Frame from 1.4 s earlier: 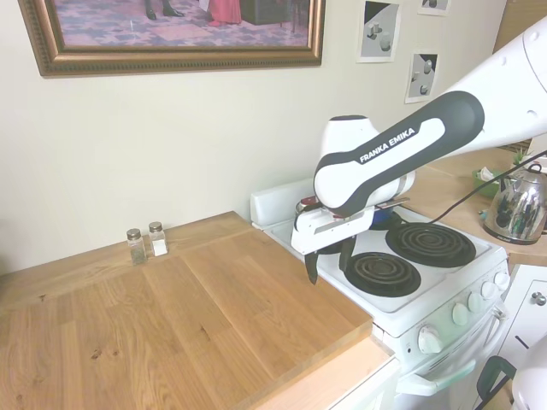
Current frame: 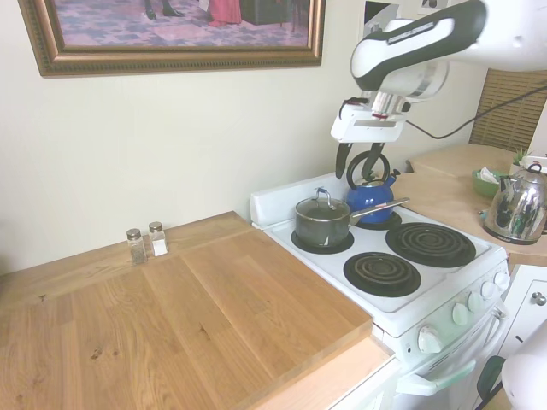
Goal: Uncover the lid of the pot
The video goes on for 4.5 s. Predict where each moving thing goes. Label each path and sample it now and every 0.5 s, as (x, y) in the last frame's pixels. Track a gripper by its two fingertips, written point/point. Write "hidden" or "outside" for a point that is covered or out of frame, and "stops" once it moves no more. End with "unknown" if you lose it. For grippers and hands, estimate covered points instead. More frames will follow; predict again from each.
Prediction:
glass pot lid: (322, 208) (322, 208) (322, 208) (322, 208) (322, 208) (312, 209) (281, 218) (264, 238) (251, 251) (250, 254)
robot gripper: (338, 179)/(364, 178) (321, 191)/(344, 188) (317, 197)/(334, 194) (319, 199)/(330, 197) (321, 200)/(327, 199) (311, 200)/(315, 199) (278, 208)/(283, 206) (264, 229)/(269, 227) (253, 243)/(258, 240) (252, 244)/(258, 240)

